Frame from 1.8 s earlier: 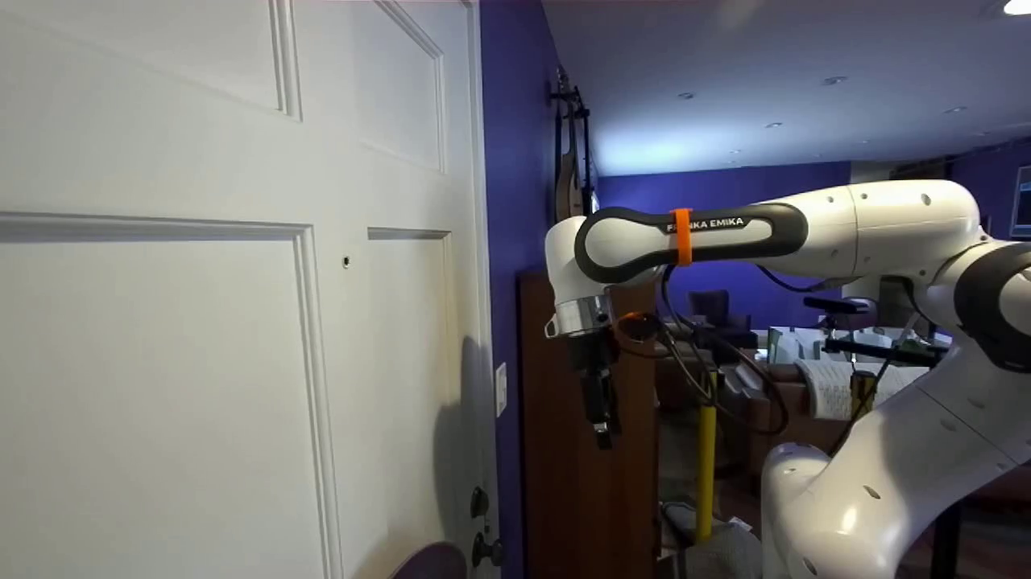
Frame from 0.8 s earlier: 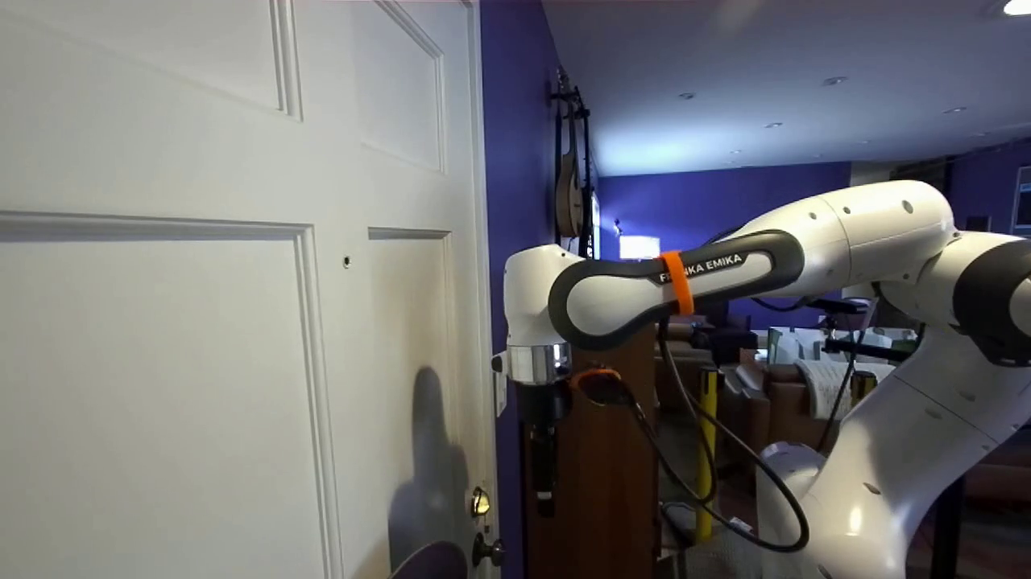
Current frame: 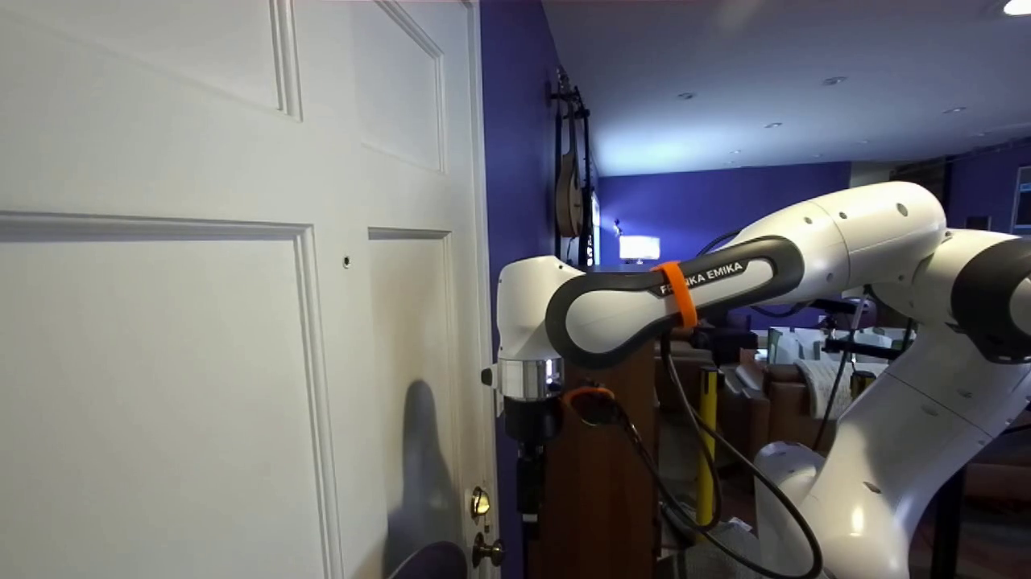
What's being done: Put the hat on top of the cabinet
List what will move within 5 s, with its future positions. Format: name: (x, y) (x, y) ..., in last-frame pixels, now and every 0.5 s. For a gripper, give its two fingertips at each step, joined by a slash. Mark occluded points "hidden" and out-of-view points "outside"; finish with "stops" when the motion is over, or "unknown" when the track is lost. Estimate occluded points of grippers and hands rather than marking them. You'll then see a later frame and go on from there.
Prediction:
gripper: (537, 501)/(530, 535) (535, 502)/(528, 536) (526, 531)/(517, 569) (507, 550)/outside (501, 562)/outside (501, 562)/outside (501, 562)/outside (501, 562)/outside (501, 562)/outside (497, 560)/outside (471, 572)/outside

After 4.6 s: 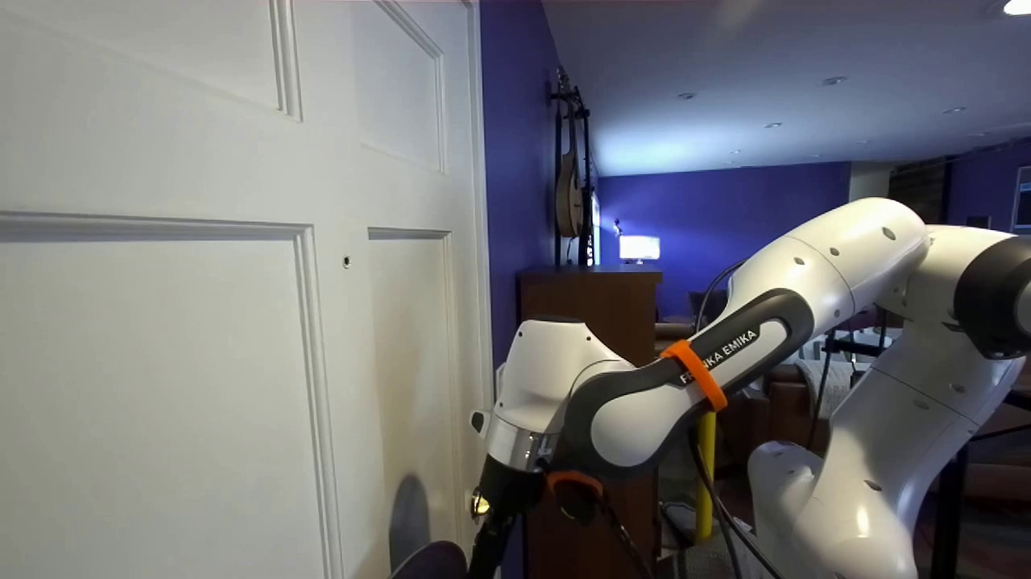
gripper: (491, 559)/outside (467, 576)/outside outside outside outside outside outside outside outside outside outside

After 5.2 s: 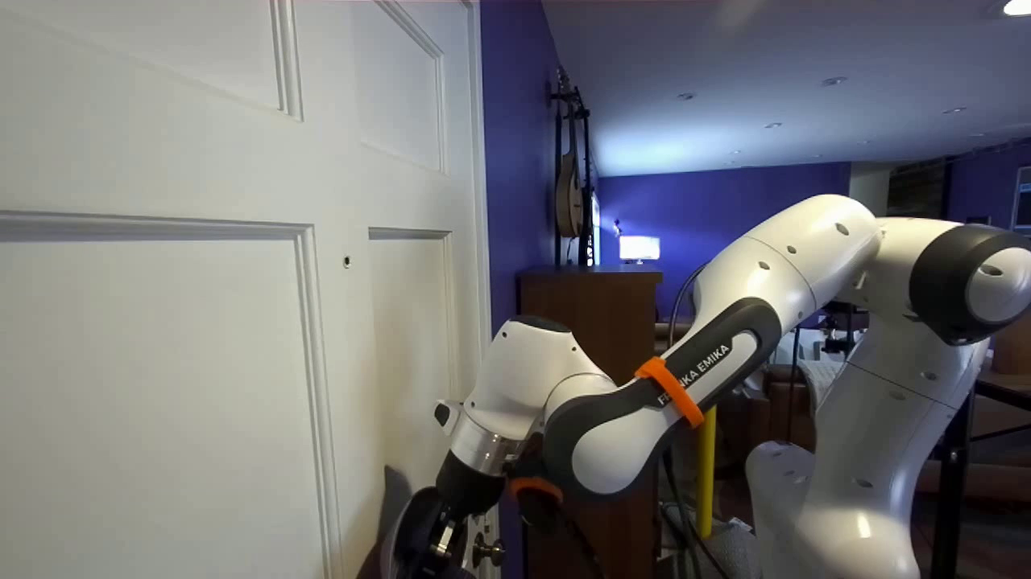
dark purple brimmed hat: (428, 561) (463, 528) (480, 507) (480, 508) (483, 500) (500, 453) (506, 439) (506, 441) (509, 418) (516, 375) (534, 339)
gripper: (422, 577)/outside (454, 499)/(453, 501) (470, 470)/(469, 471) (471, 471)/(470, 473) (476, 463)/(475, 465) (510, 401)/(509, 402) (510, 404)/(508, 405) (510, 404)/(508, 405) (510, 405)/(508, 405) (518, 350)/(517, 351) (540, 313)/(538, 313)

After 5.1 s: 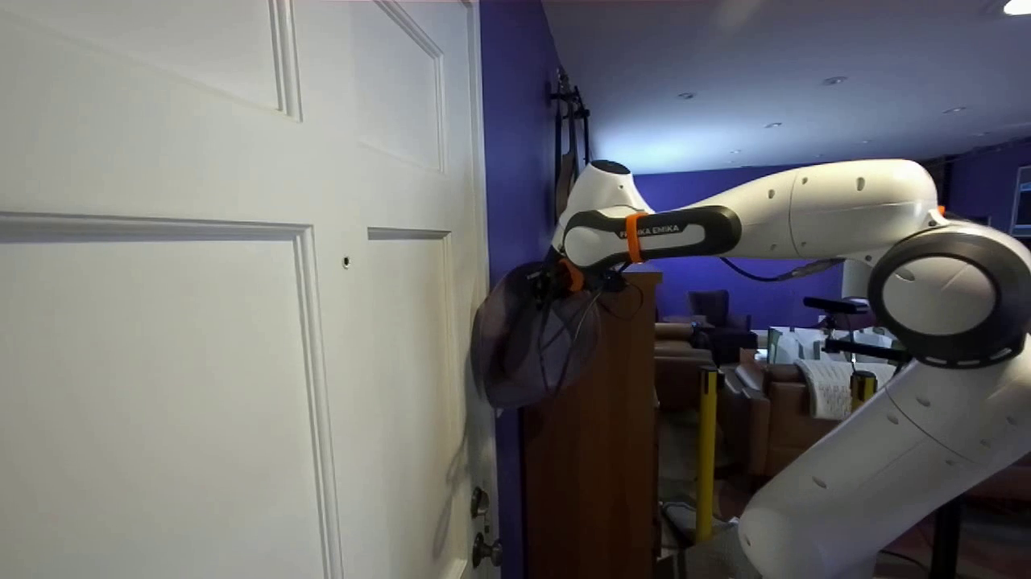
dark purple brimmed hat: (536, 335) (540, 330) (546, 305) (556, 279) (558, 262) (557, 248) (562, 238) (570, 233) (580, 231) (591, 233) (601, 236)
gripper: (542, 309)/(541, 309) (543, 307)/(541, 307) (549, 283)/(548, 282) (566, 249)/(564, 248) (566, 248)/(564, 247) (561, 222)/(560, 221) (572, 209)/(571, 209) (588, 212)/(587, 211) (591, 215)/(590, 214) (611, 232)/(610, 231) (623, 244)/(620, 241)

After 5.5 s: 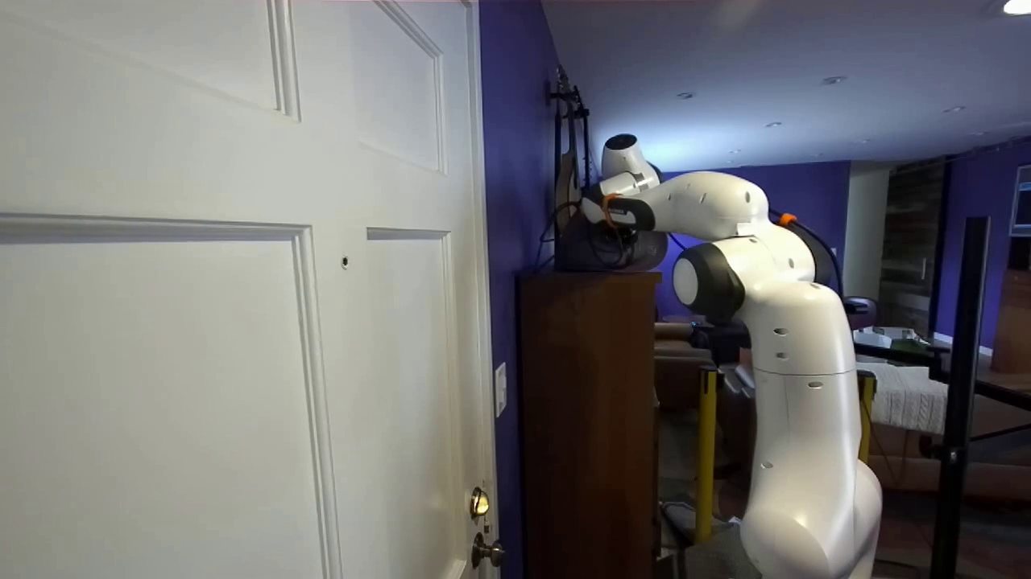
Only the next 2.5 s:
gripper: (627, 247)/(615, 235) (625, 252)/(611, 233) (613, 240)/(601, 219) (608, 227)/(598, 203) (612, 226)/(598, 205) (619, 219)/(594, 204)

